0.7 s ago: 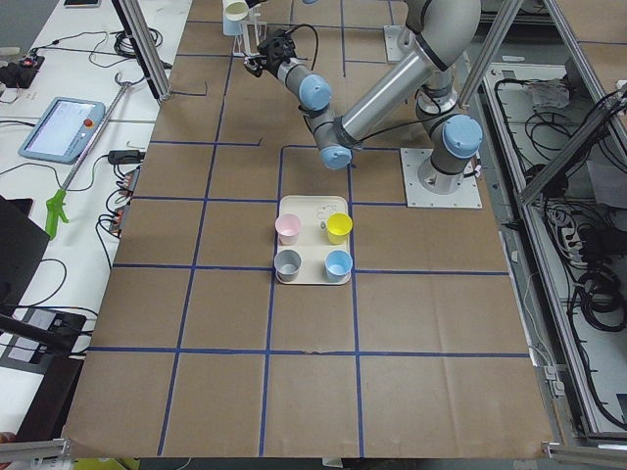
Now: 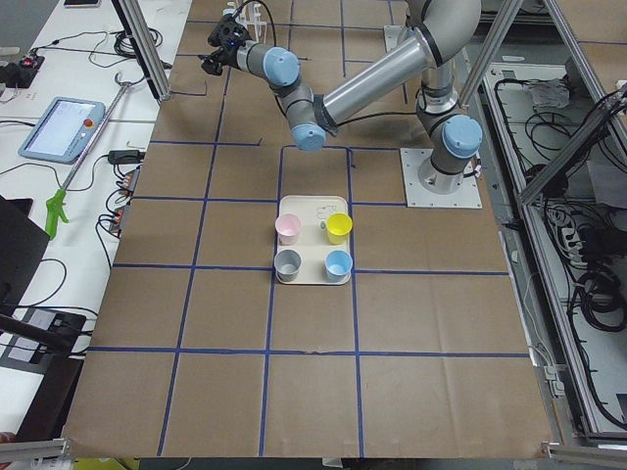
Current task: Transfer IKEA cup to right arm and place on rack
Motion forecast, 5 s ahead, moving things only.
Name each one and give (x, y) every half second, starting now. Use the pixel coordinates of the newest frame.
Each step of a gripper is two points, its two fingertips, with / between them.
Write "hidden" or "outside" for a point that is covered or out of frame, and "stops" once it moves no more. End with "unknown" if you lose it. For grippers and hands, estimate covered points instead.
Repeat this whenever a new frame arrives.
robot's left gripper: (203, 57)/(221, 33) (200, 69)/(207, 42) (249, 84)/(249, 60) (285, 83)/(284, 63) (292, 85)/(291, 65) stops

